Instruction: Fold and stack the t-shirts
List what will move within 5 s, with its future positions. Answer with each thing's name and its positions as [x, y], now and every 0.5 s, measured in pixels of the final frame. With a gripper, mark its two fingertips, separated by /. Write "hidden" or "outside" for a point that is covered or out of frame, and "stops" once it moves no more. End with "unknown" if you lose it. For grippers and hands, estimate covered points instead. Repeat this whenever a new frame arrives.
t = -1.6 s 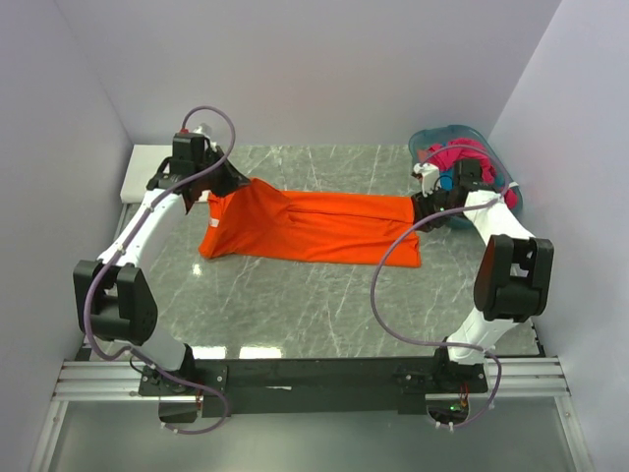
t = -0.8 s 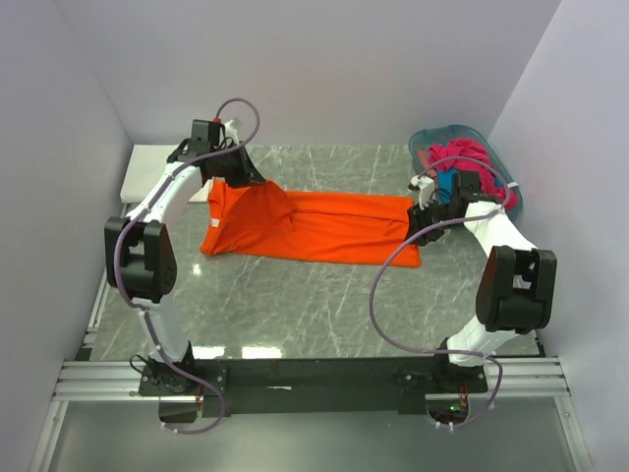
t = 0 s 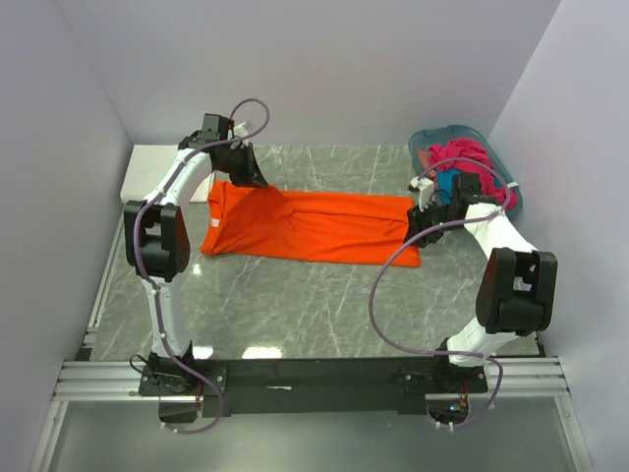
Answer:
robot's left gripper: [268, 186]/[268, 186] [267, 187]/[267, 187] [263, 187]/[263, 187] [262, 184]/[262, 184] [264, 180]/[264, 180] [262, 171]/[262, 171] [232, 179]/[249, 177] [182, 213]/[198, 199] [200, 250]/[209, 237] [201, 247]/[207, 237] [204, 241]/[204, 241]
robot's right gripper: [404, 243]/[411, 237] [404, 243]/[411, 237] [404, 244]/[411, 238] [404, 244]/[411, 238] [404, 244]/[411, 238] [404, 244]/[411, 238] [404, 244]/[411, 238] [398, 251]/[404, 244] [397, 255]/[404, 249] [397, 255]/[404, 249] [403, 253]/[411, 247]

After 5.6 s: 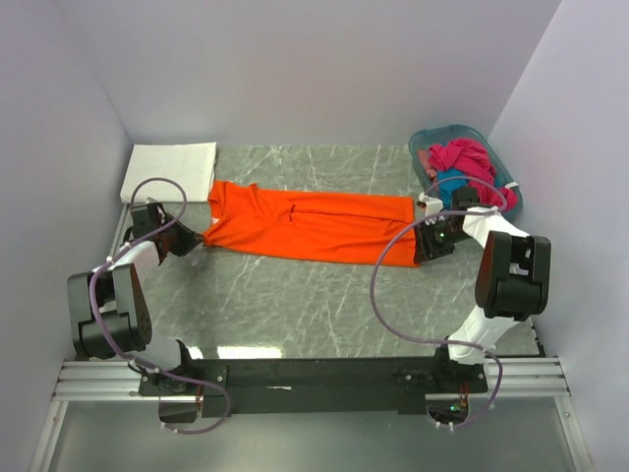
orange t-shirt: [310, 224] [310, 224] [316, 234] [323, 248] [324, 253] [324, 257] [324, 259] [324, 258] [315, 242] [311, 237] [311, 237]
robot's left gripper: [202, 237]/[202, 237] [202, 237]/[202, 237] [196, 236]/[196, 236] [200, 255]/[200, 255] [196, 275]/[205, 262] [197, 214]/[210, 200] [226, 211]/[240, 205] [234, 213]/[234, 213] [239, 178]/[242, 177] [226, 145]/[247, 137] [128, 175]/[165, 163]
robot's right gripper: [414, 262]/[425, 259] [412, 263]/[415, 262] [425, 275]/[425, 275] [437, 293]/[437, 293] [447, 304]/[460, 297] [422, 272]/[431, 263] [405, 265]/[412, 257] [403, 265]/[411, 258] [404, 264]/[412, 256] [358, 283]/[363, 265] [331, 287]/[336, 269]

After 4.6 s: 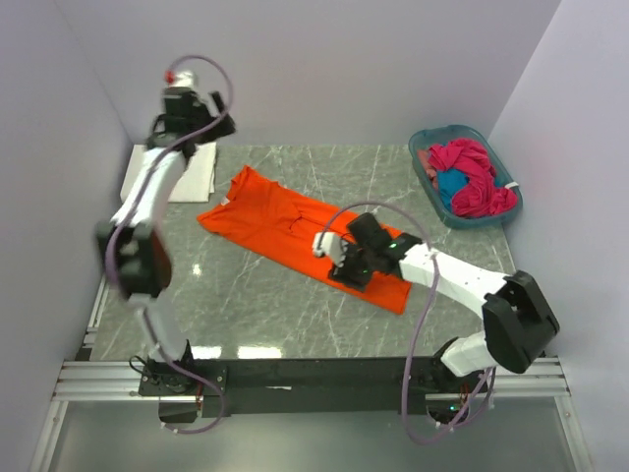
orange t-shirt: [311, 237] [311, 237] [311, 237] [316, 256] [320, 272] [319, 272] [322, 270] [332, 262] [341, 255] [347, 250] [349, 250]
robot's left gripper: [203, 132]/[231, 122] [143, 200]/[177, 187] [150, 232]/[183, 219] [150, 233]/[184, 221] [152, 234]/[185, 221] [155, 234]/[187, 222] [156, 234]/[188, 222] [158, 234]/[190, 222] [200, 240]/[224, 228] [257, 219]/[270, 208] [276, 197]/[279, 194]
robot's right gripper: [347, 285]/[352, 265] [329, 289]/[335, 271] [335, 283]/[336, 280] [326, 323]/[326, 317] [317, 243]/[327, 224] [303, 229]/[320, 224] [298, 224]/[311, 222] [307, 226]/[307, 226] [343, 206]/[343, 206] [354, 198]/[370, 199] [368, 207]/[385, 197]

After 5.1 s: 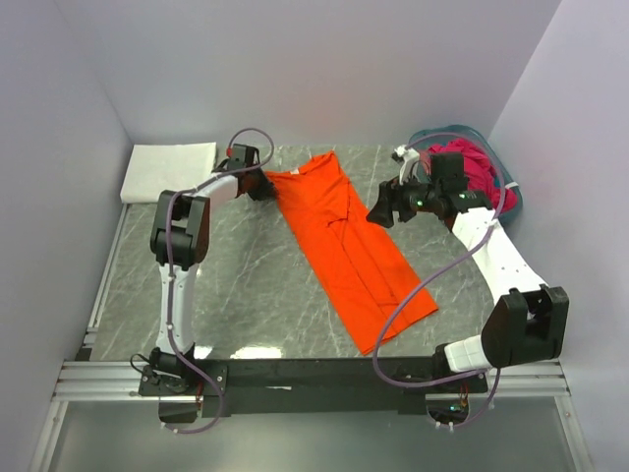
orange t-shirt: [349, 250] [335, 241] [327, 237] [327, 237] [327, 237] [327, 237] [327, 237] [326, 237] [318, 237] [317, 233] [315, 230]
robot's left gripper: [275, 195]/[277, 193] [256, 183]/[257, 182] [223, 177]/[247, 167] [270, 199]/[297, 211] [326, 304]/[340, 333] [338, 313]/[352, 340] [340, 316]/[345, 323] [338, 322]/[338, 322] [331, 325]/[331, 325] stops
robot's right gripper: [367, 217]/[384, 207] [365, 227]/[380, 216] [374, 236]/[391, 211] [402, 260]/[400, 228] [412, 276]/[410, 245] [412, 281]/[409, 250] [414, 291]/[410, 259] [406, 316]/[395, 285] [401, 307]/[387, 283] [398, 307]/[391, 295] [392, 295]/[392, 295]

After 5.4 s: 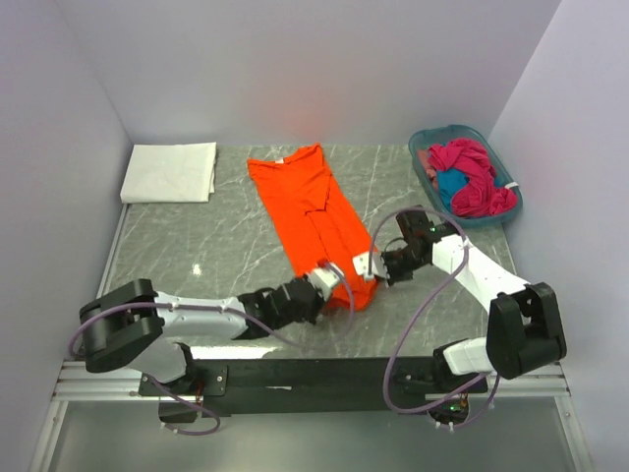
orange t-shirt: [313, 227] [312, 214] [310, 208] [310, 205] [309, 205] [309, 205] [309, 205] [309, 205] [307, 205] [304, 205] [302, 206]
robot's left gripper: [329, 299]/[329, 299] [300, 243]/[300, 243] [287, 214]/[287, 214] [283, 213]/[283, 213] [281, 213]/[281, 213] [261, 203]/[283, 208] [258, 185]/[282, 202] [295, 254]/[304, 277] [295, 256]/[298, 262] [293, 259]/[293, 259] [293, 260]/[293, 260]
robot's right gripper: [380, 279]/[380, 279] [354, 222]/[354, 222] [340, 194]/[340, 194] [338, 188]/[338, 188] [335, 186]/[335, 186] [332, 185]/[342, 171] [358, 209]/[360, 188] [374, 236]/[370, 213] [366, 248]/[360, 224] [356, 248]/[349, 226] [355, 241]/[350, 227]

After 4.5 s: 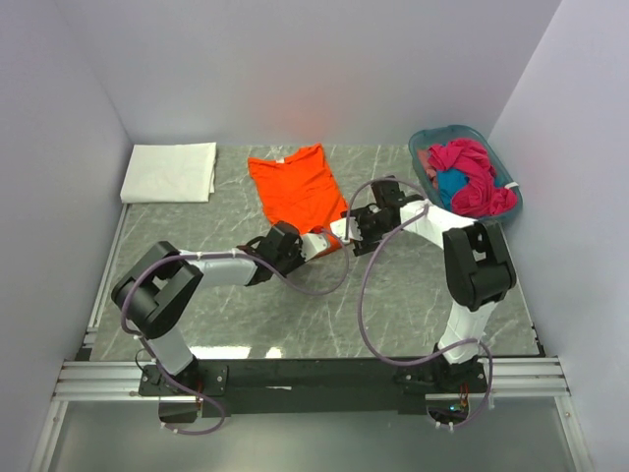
orange t-shirt: [304, 205] [301, 206] [306, 223] [323, 254] [323, 235] [316, 225] [315, 221] [312, 221] [312, 221] [314, 221] [317, 220]
robot's left gripper: [293, 260]/[293, 260] [293, 260]/[293, 260] [303, 279]/[303, 279] [317, 314]/[317, 314] [288, 229]/[288, 229] [279, 202]/[279, 202] [277, 199]/[277, 199] [241, 177]/[271, 181] [257, 238]/[281, 229] [272, 224]/[293, 214] [288, 219]/[288, 219]
robot's right gripper: [356, 248]/[349, 226] [355, 240]/[351, 228] [360, 252]/[360, 252] [382, 290]/[382, 290] [348, 204]/[348, 204] [332, 185]/[332, 185] [329, 182]/[331, 178] [337, 172]/[349, 159] [357, 227]/[364, 215] [357, 242]/[363, 232] [359, 240]/[365, 230]

